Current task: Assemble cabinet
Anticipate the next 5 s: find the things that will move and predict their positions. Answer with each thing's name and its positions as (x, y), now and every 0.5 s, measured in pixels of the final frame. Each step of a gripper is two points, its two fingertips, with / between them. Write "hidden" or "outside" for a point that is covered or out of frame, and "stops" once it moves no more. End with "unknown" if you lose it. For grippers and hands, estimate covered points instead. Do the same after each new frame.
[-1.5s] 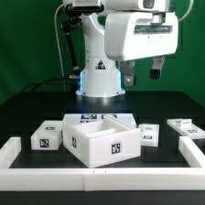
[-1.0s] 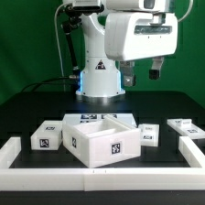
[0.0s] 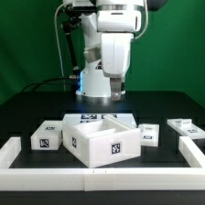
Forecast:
white cabinet body: (101, 140) (101, 140) (101, 140) (101, 140) (101, 140) (101, 140) (101, 140) (101, 140) (98, 140) (98, 140) (106, 146)
gripper: (116, 98)/(119, 91) (111, 103)/(102, 95) (108, 104)/(96, 97) (107, 107)/(90, 99) (105, 113)/(89, 103) (101, 122)/(87, 109) (101, 132)/(88, 118) (98, 130)/(90, 121) (94, 126)/(93, 125) (94, 126)/(93, 125) (103, 130)/(102, 129)

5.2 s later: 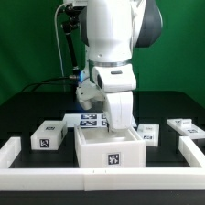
white cabinet body: (109, 148) (122, 150) (136, 152) (150, 152) (161, 152) stops
gripper: (110, 132)/(110, 131) (130, 134)/(130, 133) (148, 134)/(148, 134) (150, 136)/(150, 135) (165, 137)/(165, 136) (166, 139)/(164, 135) (166, 139)/(159, 123) (167, 119)/(159, 106) (175, 117)/(165, 107) (177, 117)/(167, 108) (193, 123)/(180, 114)

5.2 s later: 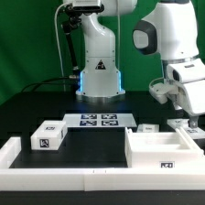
white cabinet door with handle: (187, 128) (187, 128) (186, 128) (182, 124) (167, 120) (159, 119) (161, 118) (161, 118) (161, 120) (162, 119) (162, 119)
gripper: (193, 126)/(181, 117) (190, 126)/(182, 119) (186, 126)/(184, 124) (184, 124)/(183, 123) (164, 116)/(164, 115) (157, 116)/(157, 115) (159, 115)/(158, 114) (160, 115)/(159, 114) (159, 117)/(159, 116) (161, 116)/(160, 115) (161, 116)/(161, 115)

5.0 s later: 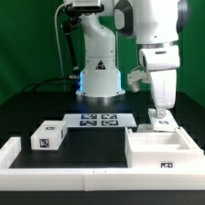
white cabinet door with handle: (162, 119) (163, 121) (164, 123) (165, 124) (166, 126) (167, 131) (169, 136) (170, 139) stops
gripper: (161, 116)/(161, 115) (159, 116)/(158, 115) (160, 116)/(159, 115) (163, 121)/(163, 120) (163, 121)/(163, 120) (165, 126)/(164, 125) (167, 132)/(166, 131) (168, 136)/(168, 135) (168, 136)/(167, 133) (165, 131)/(161, 120) (148, 107)/(148, 101)

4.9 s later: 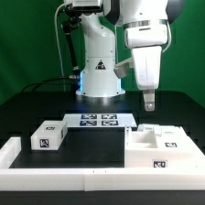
white cabinet door with handle: (148, 135) (148, 135) (148, 135) (148, 135) (148, 135) (148, 134) (146, 129) (141, 120) (138, 119) (140, 121) (139, 122)
gripper: (152, 111)/(151, 104) (145, 112)/(145, 106) (147, 123)/(148, 114) (148, 132)/(149, 121) (147, 135)/(149, 124) (147, 131)/(148, 128) (147, 129)/(147, 128) (141, 115)/(141, 114) (137, 114)/(137, 113) (140, 117)/(141, 116) (140, 117)/(140, 116)

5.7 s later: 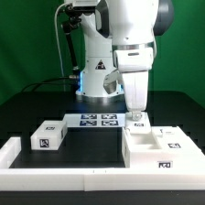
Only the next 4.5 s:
white cabinet door with handle: (138, 122) (137, 124) (142, 130) (146, 137) (147, 140) stops
gripper: (137, 118)/(137, 117) (135, 120)/(135, 119) (138, 125)/(138, 124) (143, 133)/(143, 131) (145, 138)/(145, 137) (146, 140)/(144, 135) (148, 145)/(144, 131) (132, 122)/(137, 115) (130, 120)/(138, 114) (122, 120)/(147, 114)

